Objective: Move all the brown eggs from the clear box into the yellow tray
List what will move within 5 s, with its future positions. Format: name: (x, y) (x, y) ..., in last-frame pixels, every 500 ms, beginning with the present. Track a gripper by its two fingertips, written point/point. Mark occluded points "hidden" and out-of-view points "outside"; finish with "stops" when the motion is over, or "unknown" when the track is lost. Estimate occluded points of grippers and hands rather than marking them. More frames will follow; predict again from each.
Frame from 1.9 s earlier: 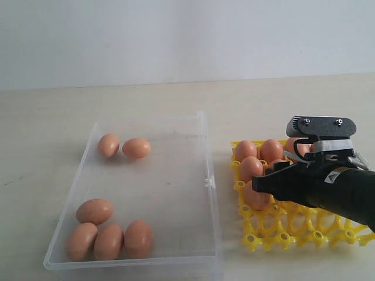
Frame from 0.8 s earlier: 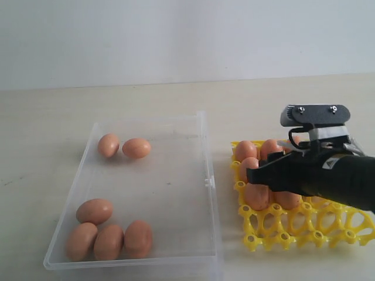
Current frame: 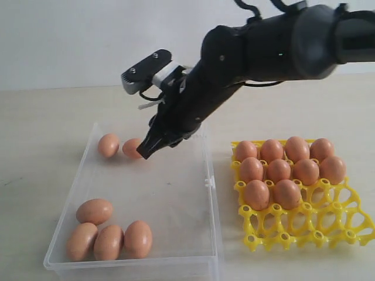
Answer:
robot's right gripper: (155, 142)/(166, 131) (115, 150)/(127, 127) (126, 151)/(135, 128) (126, 162)/(135, 140) (124, 161)/(133, 142) (130, 127)/(147, 110) (243, 130)/(269, 123) (309, 150)/(340, 149) (306, 176)/(334, 171) (304, 174)/(333, 171) (298, 174)/(326, 169)

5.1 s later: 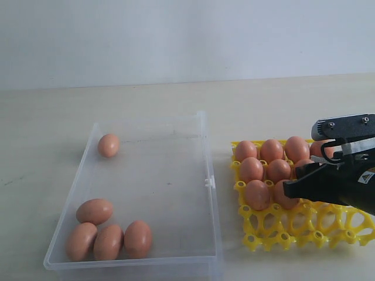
brown egg: (138, 239) (138, 239) (138, 239) (138, 239) (138, 239) (138, 239) (138, 239) (139, 239) (144, 240) (147, 238) (147, 214)
robot's right gripper: (298, 174)/(326, 169) (298, 173)/(326, 169) (296, 172)/(329, 167) (264, 144)/(290, 139) (171, 134)/(178, 129) (112, 204)/(137, 192) (114, 221)/(142, 211) (119, 233)/(150, 223) (122, 238)/(151, 229) (126, 248)/(152, 238) (122, 195)/(146, 183)

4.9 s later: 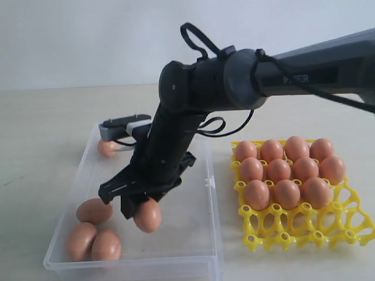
brown egg: (147, 214) hidden hidden hidden (343, 175) (345, 181) (346, 187) (345, 189) (345, 191) stops
robot's right gripper: (125, 215)/(150, 203) (128, 139)/(153, 127) (219, 122)/(245, 111) (316, 140)/(346, 137) (326, 159)/(356, 158) (329, 171)/(359, 170) (330, 172)/(359, 170) (329, 172)/(360, 171) (329, 172)/(360, 171) (267, 107)/(268, 107) (138, 186)/(153, 175)

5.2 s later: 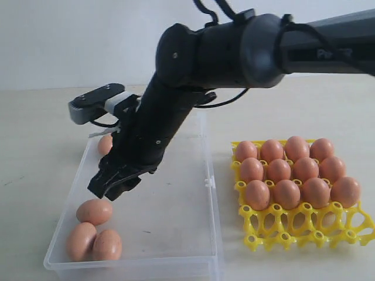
robot's right gripper: (108, 194)/(127, 177) (82, 196)/(95, 164) (80, 218)/(92, 186) (83, 223)/(94, 192) (84, 227)/(94, 201) (79, 207)/(92, 183) (156, 130)/(182, 117) (230, 169)/(257, 163) (249, 200)/(277, 195) (257, 200)/(286, 193) (246, 205)/(275, 196)

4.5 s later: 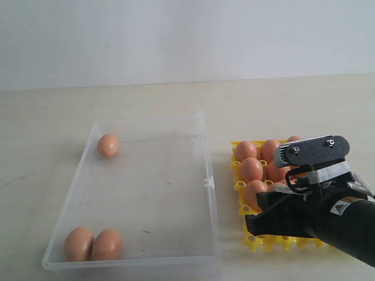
brown egg: hidden hidden (267, 212) (266, 212) (265, 211) hidden hidden (264, 221) stops
robot's right gripper: (257, 200)/(286, 193) (246, 205)/(275, 196) (246, 212)/(274, 204) (245, 210)/(273, 203) (245, 209)/(273, 203) (243, 209)/(274, 202) (243, 208)/(274, 201) (232, 197)/(263, 189) (213, 165)/(243, 154) (148, 167)/(153, 163) (98, 213)/(128, 199)

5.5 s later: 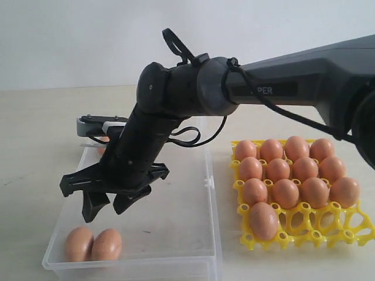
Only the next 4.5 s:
brown egg: (107, 246) (107, 250) (108, 254) (105, 253) (102, 250) (98, 246) (98, 246) (98, 246) (98, 243) (97, 239)
brown egg: (79, 245) (74, 246) (69, 248) (69, 248) (69, 249) (69, 249) (69, 249) (69, 249) (69, 244) (69, 241)
clear plastic box: (141, 198) (137, 199) (134, 201) (134, 201) (134, 201) (134, 201) (134, 201) (134, 201) (133, 198) (133, 195)
robot's right gripper: (85, 215)/(117, 208) (92, 234)/(124, 227) (83, 248)/(116, 239) (90, 190)/(120, 180) (98, 140)/(126, 140) (89, 145)/(116, 148) (98, 136)/(123, 141) (99, 140)/(123, 146) (98, 135)/(122, 141) (100, 130)/(121, 136)

